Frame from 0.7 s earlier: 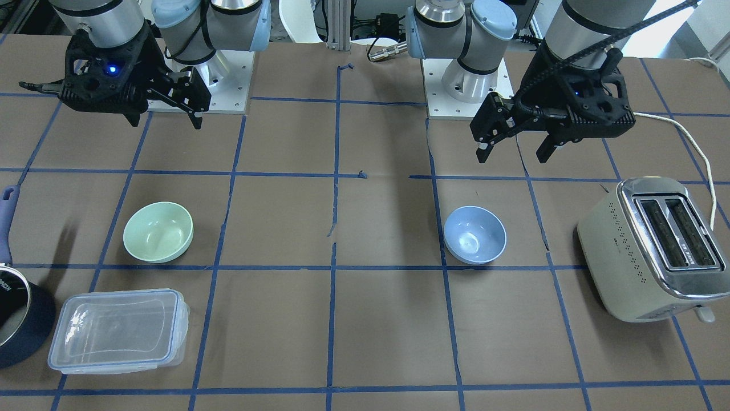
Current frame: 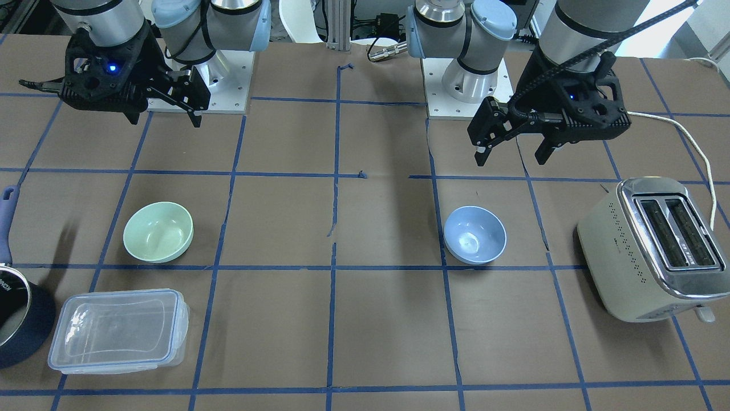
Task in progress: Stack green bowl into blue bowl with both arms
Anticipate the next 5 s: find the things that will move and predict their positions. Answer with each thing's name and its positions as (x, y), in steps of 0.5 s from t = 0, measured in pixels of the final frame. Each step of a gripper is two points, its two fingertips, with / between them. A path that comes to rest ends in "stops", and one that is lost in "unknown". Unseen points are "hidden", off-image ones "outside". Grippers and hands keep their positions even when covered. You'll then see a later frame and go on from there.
blue bowl: (474, 235) (474, 235) (474, 235) (474, 235) (474, 235) (474, 235) (468, 235) (463, 234) (440, 234) (375, 235) (352, 235)
robot's left gripper: (538, 157)/(483, 160) (537, 160)/(481, 162) (534, 161)/(478, 162) (533, 159)/(477, 161) (534, 162)/(478, 162) (540, 194)/(493, 192) (523, 222)/(484, 220) (503, 230)/(486, 229) (479, 237)/(477, 237) (408, 234)/(406, 234) (358, 224)/(356, 224)
robot's right gripper: (197, 124)/(140, 121) (198, 124)/(141, 121) (199, 124)/(143, 121) (200, 124)/(144, 121) (200, 124)/(144, 121) (203, 145)/(150, 142) (196, 195)/(147, 191) (205, 231)/(161, 228) (207, 239)/(164, 237) (197, 240)/(166, 238) (181, 239)/(178, 239)

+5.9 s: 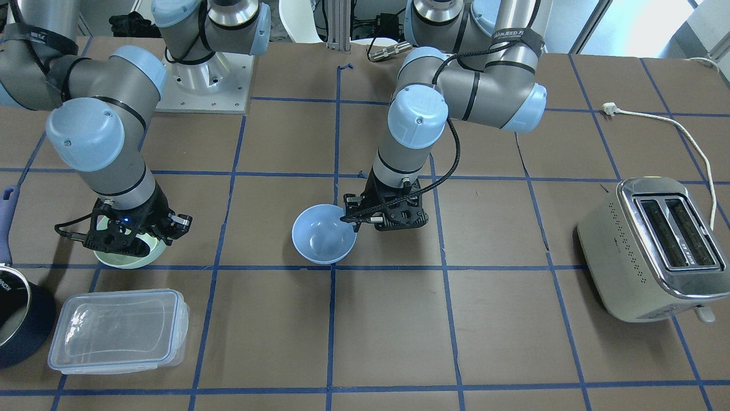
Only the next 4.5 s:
green bowl: (130, 239) (191, 235) (253, 232) (307, 230) (313, 230) (319, 230) stops
robot's left gripper: (384, 223)/(359, 225) (461, 196)/(410, 197) (531, 157)/(475, 155) (538, 156)/(482, 155) (544, 172)/(487, 171) (538, 170)/(482, 170) (539, 169)/(483, 170) (535, 165)/(480, 168) stops
robot's right gripper: (171, 240)/(168, 240) (220, 242)/(218, 241) (307, 246)/(305, 245) (343, 239)/(341, 239) (347, 231)/(345, 231) (358, 236)/(333, 226) (329, 252)/(284, 236) (255, 222)/(202, 212) (218, 164)/(163, 159) (215, 146)/(160, 140)

